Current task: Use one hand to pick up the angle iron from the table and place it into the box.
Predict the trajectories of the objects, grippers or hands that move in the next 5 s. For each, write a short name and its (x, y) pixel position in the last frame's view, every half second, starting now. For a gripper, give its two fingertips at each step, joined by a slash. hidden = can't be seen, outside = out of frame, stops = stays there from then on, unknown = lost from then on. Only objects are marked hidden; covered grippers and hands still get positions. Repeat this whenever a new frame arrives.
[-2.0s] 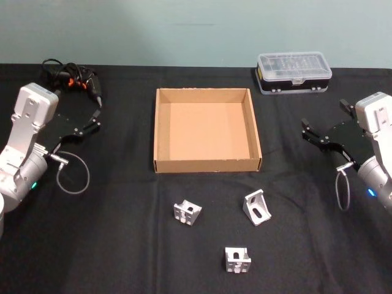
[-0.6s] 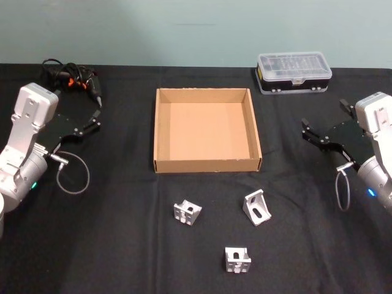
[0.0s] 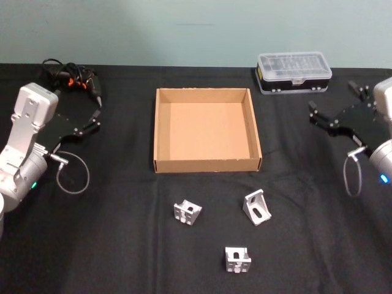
robot's right gripper: (312, 103)/(350, 83) (311, 74)/(349, 44) (294, 83)/(325, 46) (279, 109)/(299, 71) (264, 172)/(270, 132) (258, 214)/(260, 172) (247, 249)/(246, 204) (247, 281)/(242, 234) (252, 290)/(246, 242) (247, 287)/(241, 240) (245, 291)/(239, 244)

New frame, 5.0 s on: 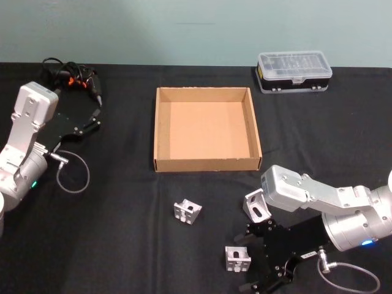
silver angle bracket: (238, 260) (238, 260) (238, 261) (236, 257) (232, 223) (228, 156) (232, 109) (231, 98) (231, 99) (225, 102) (218, 107)
robot's right gripper: (245, 291)/(239, 244) (244, 287)/(240, 250) (242, 272)/(240, 258) (242, 264)/(242, 259) (232, 237)/(232, 232) (233, 153)/(234, 149) (233, 113)/(234, 109) (232, 103)/(234, 100) (230, 104)/(232, 101) (226, 109)/(232, 100) (220, 116)/(235, 93)

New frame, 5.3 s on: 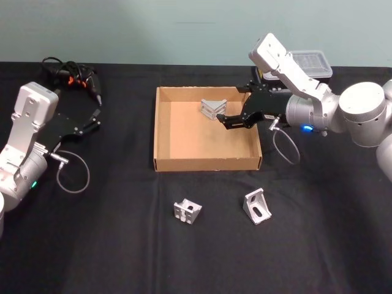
robot's right gripper: (220, 119)/(239, 91) (222, 112)/(241, 82) (240, 90)/(259, 54) (255, 126)/(264, 85) (261, 187)/(258, 145) (268, 203)/(264, 163) (266, 210)/(263, 173) (265, 217)/(263, 180) (264, 217)/(262, 180) (257, 216)/(256, 180) (254, 215)/(252, 186)

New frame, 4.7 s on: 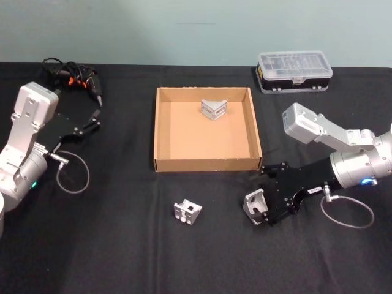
silver angle bracket: (257, 208) (257, 208) (252, 193) (247, 179) (242, 162) (240, 136) (238, 109) stops
robot's right gripper: (255, 219)/(253, 182) (253, 211)/(252, 188) (254, 200)/(254, 195) (253, 195)/(252, 191) (242, 142)/(243, 138) (240, 101)/(241, 98) (241, 102)/(242, 99) (240, 101)/(241, 98) (231, 110)/(238, 97) (227, 118)/(242, 92) (227, 112)/(244, 84)

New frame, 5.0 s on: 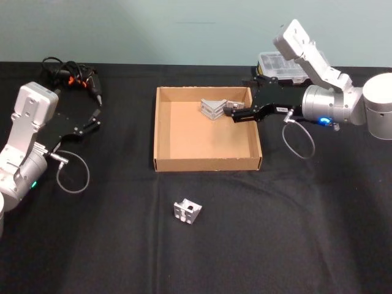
silver angle bracket: (187, 213) (187, 213) (187, 213) (187, 213) (187, 213) (187, 213) (187, 213) (187, 213) (187, 213) (187, 205) (187, 195)
robot's right gripper: (227, 112)/(244, 84) (229, 87)/(250, 55) (224, 112)/(242, 75) (215, 151)/(231, 113) (198, 196)/(212, 157) (193, 221)/(205, 181) (181, 230)/(192, 189) (179, 234)/(190, 194) (178, 226)/(187, 196) (185, 210)/(188, 199) (187, 206)/(188, 202)

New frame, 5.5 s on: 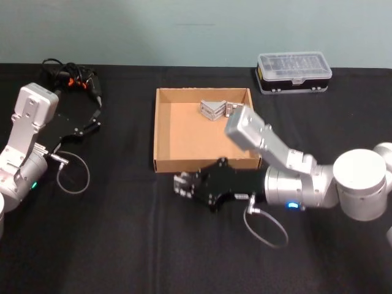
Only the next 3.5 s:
silver angle bracket: (186, 185) (201, 123) (208, 104) (210, 116) (210, 126) (210, 135) stops
robot's right gripper: (183, 185)/(185, 181) (198, 109)/(200, 106) (206, 105)/(208, 102) (206, 119)/(208, 116) (207, 126)/(209, 123) (202, 130)/(211, 115) (195, 125)/(215, 97) (218, 90)/(245, 60)

